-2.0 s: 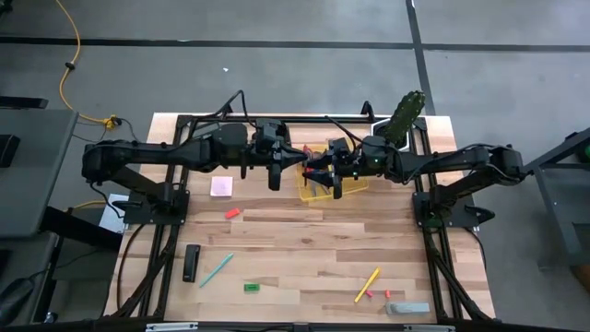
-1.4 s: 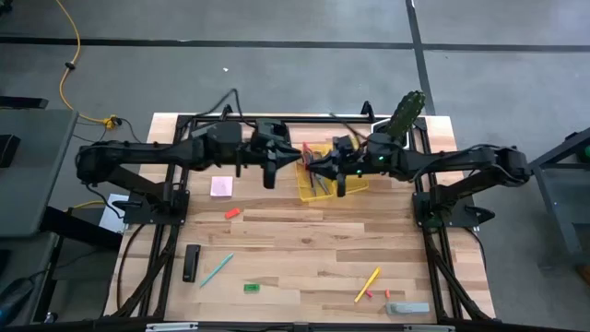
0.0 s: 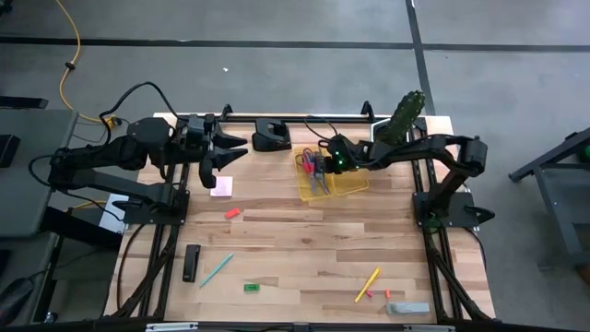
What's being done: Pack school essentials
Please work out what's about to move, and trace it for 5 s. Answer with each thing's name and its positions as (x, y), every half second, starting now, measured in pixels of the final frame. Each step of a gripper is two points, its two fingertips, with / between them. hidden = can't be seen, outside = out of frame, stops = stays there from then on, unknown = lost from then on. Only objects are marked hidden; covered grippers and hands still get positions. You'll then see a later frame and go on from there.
robot's right gripper: (321, 169)/(321, 169) (321, 170)/(323, 170) (321, 156)/(327, 156) (333, 152)/(332, 142) (337, 156)/(336, 145) (337, 156)/(335, 145) (336, 158)/(334, 148) (356, 243)/(360, 239) (376, 281)/(386, 281) (363, 289)/(373, 290) (362, 283)/(371, 284)

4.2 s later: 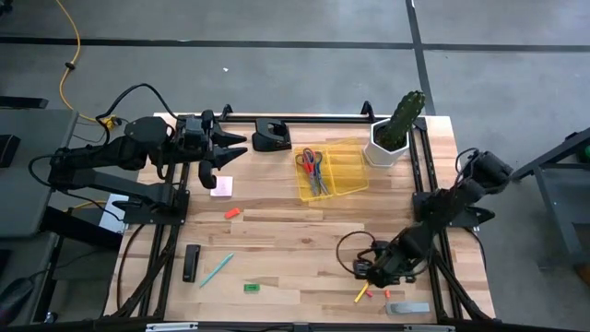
yellow pen: (367, 285) (367, 285) (367, 284) (365, 279) (363, 260) (348, 238) (320, 200) (307, 166) (306, 160) (303, 160) (302, 174)
robot's right gripper: (369, 283)/(378, 284) (363, 287)/(373, 288) (361, 283)/(371, 284) (365, 274)/(367, 274) (364, 258)/(364, 258) (348, 241)/(348, 241) (311, 191)/(311, 191) (308, 165)/(308, 165) (307, 161)/(307, 161) (303, 156)/(303, 156) (305, 170)/(306, 170)

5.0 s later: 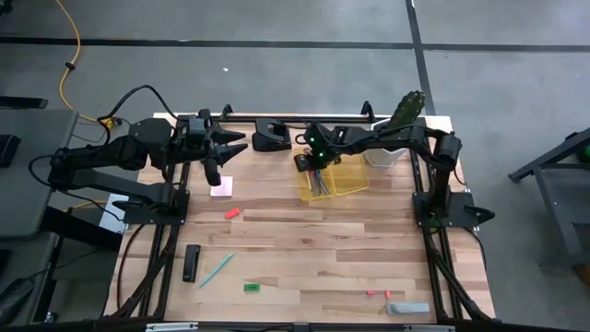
robot's left gripper: (246, 136)/(248, 144) (246, 134)/(248, 143) (246, 135)/(248, 143) (246, 135)/(248, 143) (246, 135)/(248, 143) (249, 144)/(250, 151) (231, 228)/(233, 240) (217, 258)/(222, 269) (219, 266)/(226, 276) stops
robot's right gripper: (305, 170)/(306, 170) (304, 171)/(309, 169) (313, 154)/(319, 149) (326, 164)/(327, 153) (326, 164)/(328, 153) (326, 164)/(328, 153) (326, 165)/(327, 155) stops

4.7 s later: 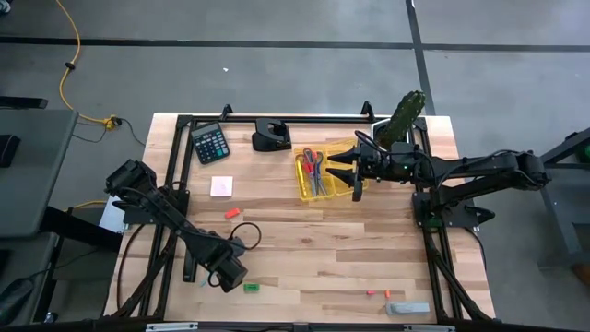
teal pen: (216, 270) (215, 268) (215, 266) hidden (264, 166) (267, 156) (267, 151) (280, 152) (289, 163) (299, 165) (308, 166)
robot's left gripper: (220, 261)/(226, 271) (218, 262)/(223, 271) (219, 261)/(220, 263) (232, 248)/(232, 248) (264, 177)/(264, 178) (267, 149)/(267, 149) (267, 145)/(267, 146) (288, 152)/(288, 152) (291, 159)/(291, 159) stops
robot's right gripper: (326, 169)/(327, 159) (326, 169)/(327, 159) (326, 169)/(327, 159) (326, 169)/(327, 159) (325, 169)/(327, 160) (325, 169)/(327, 160) (325, 168)/(327, 159) (303, 169)/(305, 160) (292, 181)/(294, 167) (287, 178)/(288, 171) (289, 176)/(289, 175)

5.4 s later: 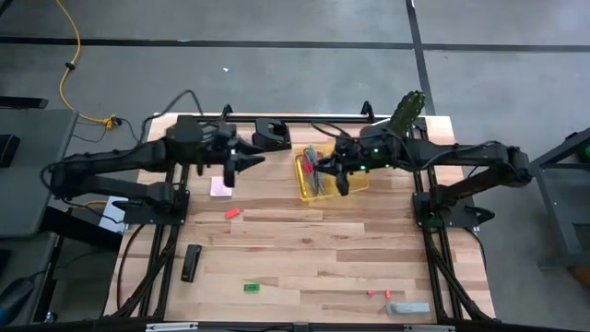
teal pen: (315, 166) (316, 166) (316, 165) (311, 173) (310, 175) (307, 178) stops
robot's left gripper: (264, 152)/(265, 159) (258, 158)/(256, 167) (258, 158)/(257, 166) (257, 155)/(257, 164) (257, 154)/(257, 163) (258, 155)/(257, 163) (258, 155)/(257, 164) (258, 155)/(257, 164) (238, 190)/(242, 198) (229, 207)/(234, 214) (231, 211)/(235, 219)
robot's right gripper: (314, 168)/(314, 168) (326, 165)/(326, 165) (318, 166)/(318, 166) (311, 177)/(311, 177) (307, 180)/(309, 179) (306, 175)/(311, 173) (323, 160)/(324, 151) (325, 168)/(325, 155) stops

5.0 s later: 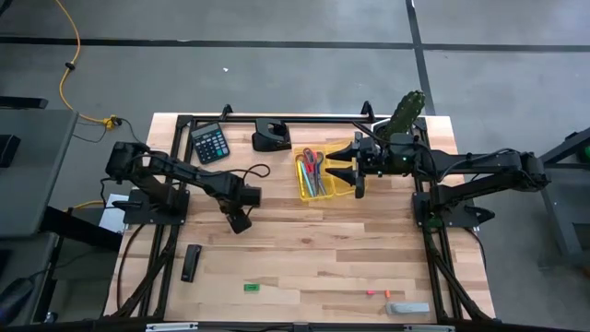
red-orange eraser: hidden hidden hidden (257, 176) (265, 159) (281, 145) (285, 137) (288, 129) (297, 128) (314, 138) (323, 150)
robot's left gripper: (231, 211)/(235, 219) (231, 213)/(234, 218) (231, 210)/(233, 214) (260, 168)/(261, 172) (266, 160)/(265, 164) (286, 138)/(286, 141) (291, 124)/(292, 126) (291, 125)/(292, 126) (291, 125)/(292, 126) (266, 122)/(270, 129) (247, 153)/(247, 166)
robot's right gripper: (325, 170)/(326, 158) (325, 169)/(326, 157) (325, 168)/(326, 156) (325, 166)/(326, 154) (325, 164)/(326, 151) (300, 159)/(305, 145) (291, 134)/(299, 121) (291, 130)/(296, 120) (292, 127)/(292, 126) (316, 122)/(316, 122) (327, 152)/(327, 152)

